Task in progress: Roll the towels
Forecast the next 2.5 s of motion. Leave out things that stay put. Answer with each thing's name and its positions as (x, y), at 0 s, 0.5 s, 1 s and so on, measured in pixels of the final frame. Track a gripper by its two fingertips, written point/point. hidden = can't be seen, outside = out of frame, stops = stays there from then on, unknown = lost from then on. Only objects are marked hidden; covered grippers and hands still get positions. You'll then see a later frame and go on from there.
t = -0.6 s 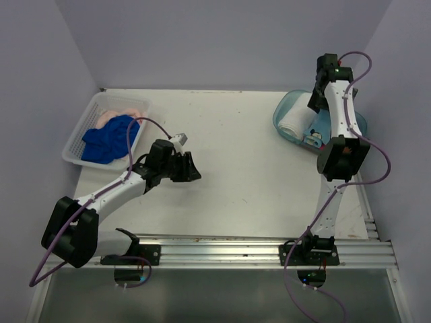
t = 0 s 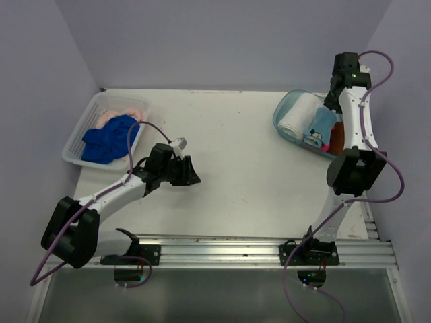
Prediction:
robot's left gripper: (192, 180)/(199, 180) (192, 180)/(199, 179) (191, 178)/(199, 178) (190, 170)/(199, 170) (187, 157)/(197, 156) (178, 139)/(193, 139)
robot's right gripper: (333, 110)/(337, 112) (322, 119)/(326, 121) (329, 100)/(343, 108) (328, 118)/(352, 132) (296, 148)/(323, 156) (269, 166)/(296, 168)

